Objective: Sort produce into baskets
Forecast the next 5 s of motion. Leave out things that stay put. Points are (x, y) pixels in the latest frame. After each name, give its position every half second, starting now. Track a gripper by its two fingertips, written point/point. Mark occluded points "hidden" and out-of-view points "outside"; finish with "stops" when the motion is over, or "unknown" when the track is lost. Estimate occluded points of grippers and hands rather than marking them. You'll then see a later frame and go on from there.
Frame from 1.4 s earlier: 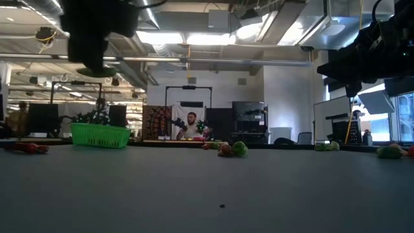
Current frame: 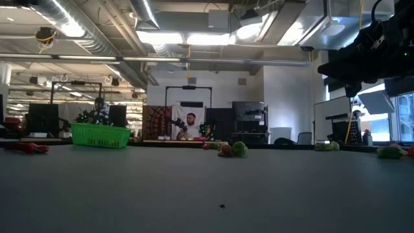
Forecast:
robot's left gripper: outside outside outside outside outside outside (12, 50)/(20, 36) (63, 80)/(76, 70) (81, 92)/(94, 87) (72, 94)/(69, 94) (56, 118)/(48, 121)

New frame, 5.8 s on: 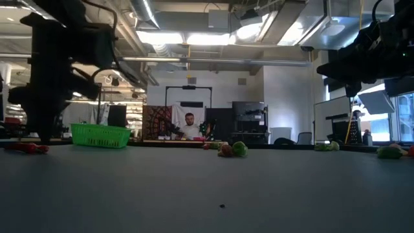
red chili pepper: (34, 149) (36, 149) (36, 150) (51, 127) (52, 102) hidden hidden hidden hidden hidden hidden
robot's left gripper: (50, 137)/(45, 142) (40, 149)/(34, 155) (40, 152)/(39, 153) (58, 132)/(57, 133) (12, 78)/(11, 76) outside outside outside outside (21, 104)/(21, 98) (63, 111)/(62, 110)

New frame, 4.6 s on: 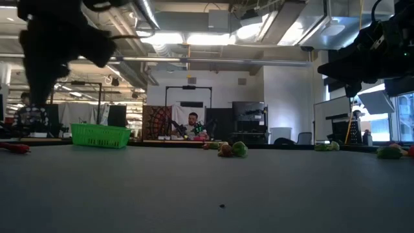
red chili pepper: (14, 148) (14, 148) (14, 148) (16, 149) (27, 144) (41, 90) hidden hidden hidden hidden hidden
robot's left gripper: (39, 106)/(39, 101) (63, 111)/(62, 111) (29, 132)/(24, 134) (12, 148)/(2, 152) (19, 145)/(18, 145) (29, 94)/(28, 94) outside outside outside outside outside

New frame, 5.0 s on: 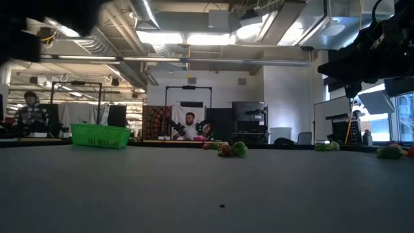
small round brown produce: (226, 150) (226, 150) (228, 150) (230, 151) (225, 138) (179, 103) hidden hidden hidden hidden hidden
robot's left gripper: outside (160, 99)/(168, 92) (224, 138)/(235, 135) (225, 153)/(235, 151) (227, 139)/(230, 138) (186, 93)/(188, 92) (133, 101)/(136, 102) (114, 109)/(120, 112) (151, 109)/(161, 108) (184, 90)/(193, 85) (200, 94)/(209, 88)

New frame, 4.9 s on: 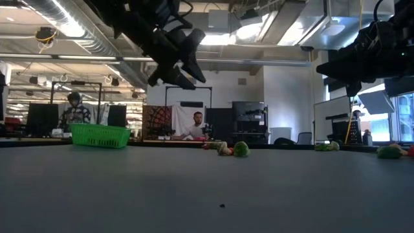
pale cauliflower floret: (224, 150) (224, 150) (224, 150) (224, 150) (222, 150) (217, 135) (192, 106) (151, 95) (114, 106) hidden hidden
robot's left gripper: (196, 89)/(205, 82) (215, 111)/(225, 105) (223, 125)/(233, 119) (224, 130)/(230, 130) (223, 151)/(228, 152) (223, 146)/(225, 146) (196, 100)/(198, 100) (151, 98)/(153, 98) (114, 105)/(117, 107) (108, 107)/(111, 108) (105, 109)/(112, 111)

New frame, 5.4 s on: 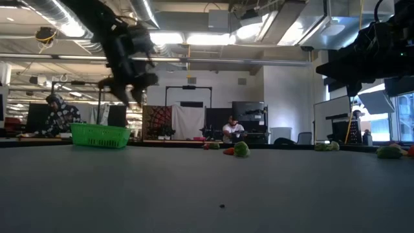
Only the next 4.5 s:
green brussels sprout: (241, 150) (241, 150) (241, 150) (241, 150) (242, 148) (237, 129) (192, 98) (139, 93) (118, 102) hidden
robot's left gripper: (133, 108)/(143, 108) (189, 92)/(197, 87) (223, 104)/(230, 98) (241, 133)/(250, 130) (240, 152)/(245, 151) (241, 136)/(242, 136) (196, 97)/(197, 97) (135, 95)/(137, 95) (107, 112)/(110, 112) (115, 116)/(124, 117)

